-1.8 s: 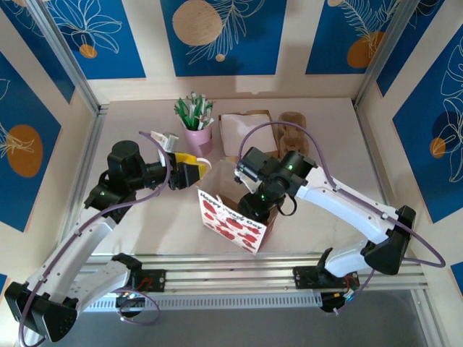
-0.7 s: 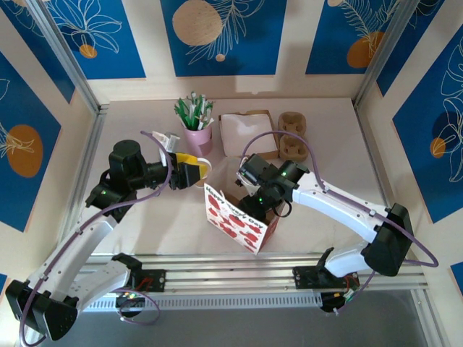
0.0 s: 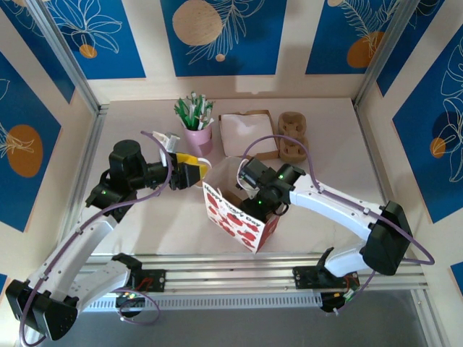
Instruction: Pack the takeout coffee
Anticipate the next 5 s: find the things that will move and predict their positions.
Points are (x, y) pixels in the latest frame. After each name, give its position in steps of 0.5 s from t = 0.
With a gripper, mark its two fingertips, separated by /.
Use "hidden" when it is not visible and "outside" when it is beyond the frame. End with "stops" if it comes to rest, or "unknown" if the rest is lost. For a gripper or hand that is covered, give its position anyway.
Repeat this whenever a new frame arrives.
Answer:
red and white paper bag: (238, 205) (239, 204) (240, 204) (241, 204) (241, 203) (243, 205) (246, 208) (249, 211) (252, 212) (253, 213) (256, 214)
robot's right gripper: (245, 218)/(259, 209) (245, 218)/(259, 210) (245, 219)/(259, 211) (244, 219)/(258, 211) (242, 219)/(255, 211) (238, 216)/(252, 208) (236, 214)/(250, 206) (242, 220)/(256, 212) (243, 221)/(257, 212) stops

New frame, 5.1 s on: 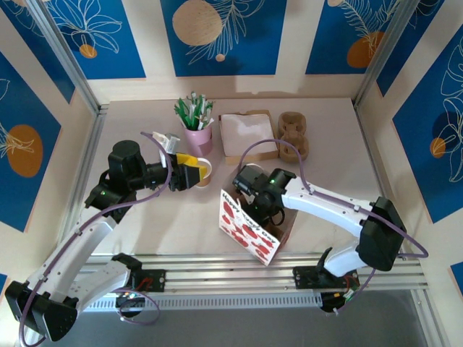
red and white paper bag: (256, 214) (254, 212) (253, 211) (251, 209) (252, 209) (252, 208) (257, 206) stops
coffee cup with black lid: (253, 215) (253, 211) (254, 206) (254, 201) (259, 202) (263, 209) (265, 210) (265, 209) (265, 209) (264, 207) (263, 202)
robot's left gripper: (197, 160)/(206, 168) (197, 160)/(206, 168) (197, 161)/(206, 169) (197, 161)/(206, 169) (197, 162)/(206, 170) (197, 162)/(206, 170) (203, 162)/(210, 169) (218, 161)/(225, 166) (228, 161)/(237, 170) (234, 168)/(240, 174) (237, 165)/(237, 165)
robot's right gripper: (247, 223)/(261, 214) (246, 219)/(260, 210) (246, 208)/(260, 198) (248, 198)/(262, 187) (253, 197)/(267, 186) (258, 210)/(271, 199) (259, 209)/(272, 199) (260, 207)/(273, 197) (259, 208)/(272, 198) (259, 208)/(272, 198) (258, 202)/(271, 193)

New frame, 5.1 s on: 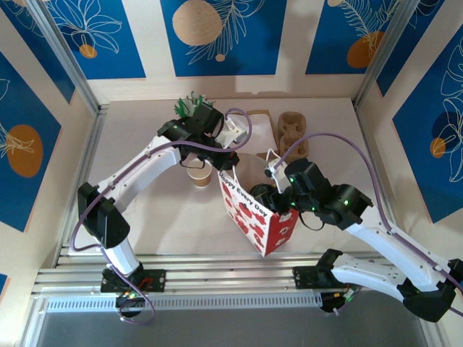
red and white paper bag: (258, 203) (254, 193) (249, 188) (248, 187) (248, 187) (249, 187) (249, 189) (250, 189) stops
coffee cup with black lid: (263, 201) (259, 190) (256, 190) (255, 190) (255, 192) (254, 192) (256, 193) (257, 194) stops
robot's left gripper: (236, 164)/(237, 164) (232, 154)/(232, 154) (228, 152)/(228, 152) (225, 151)/(227, 152) (220, 139)/(233, 148) (225, 148)/(232, 154) (227, 151)/(227, 151) stops
robot's right gripper: (257, 199)/(271, 189) (256, 187)/(270, 178) (249, 188)/(263, 180) (251, 186)/(265, 179) (249, 190)/(263, 182) (248, 190)/(262, 182) (252, 191)/(266, 182) (251, 189)/(266, 181) (253, 195)/(267, 187) (254, 197)/(269, 191) (254, 198)/(269, 192)

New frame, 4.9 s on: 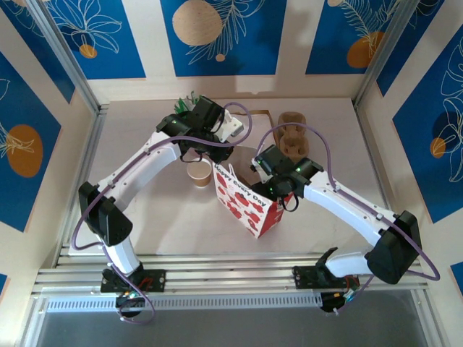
coffee cup with black lid: (260, 197) (260, 197) (257, 194) (256, 192) (255, 190) (259, 194) (260, 195) (259, 194) (249, 190) (243, 188) (244, 189)
robot's right gripper: (255, 198)/(269, 192) (255, 201)/(270, 194) (254, 199)/(268, 193) (253, 198)/(268, 192) (250, 196)/(265, 191) (254, 201)/(269, 196) (254, 202)/(269, 197) (253, 200)/(267, 195) (243, 187)/(256, 181) (236, 180)/(248, 174) (236, 181)/(248, 175)

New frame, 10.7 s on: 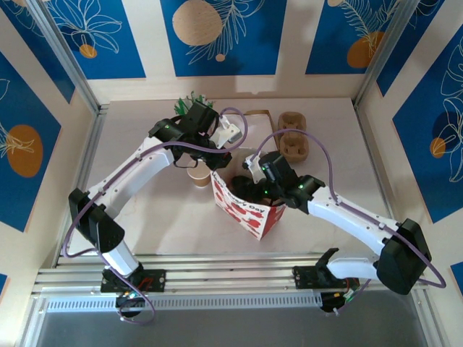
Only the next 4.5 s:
robot's left gripper: (229, 161)/(229, 161) (229, 161)/(229, 161) (228, 161)/(229, 161) (228, 161)/(228, 161) (228, 161)/(228, 161) (228, 161)/(228, 161) (226, 158)/(230, 162) (223, 150)/(233, 160) (212, 129)/(231, 147) (185, 103)/(203, 109)
robot's right gripper: (232, 194)/(252, 182) (231, 192)/(251, 179) (231, 192)/(252, 177) (233, 193)/(252, 177) (235, 192)/(253, 175) (240, 191)/(257, 173) (249, 187)/(264, 168) (255, 181)/(271, 164) (259, 157)/(275, 146) (248, 134)/(265, 130)

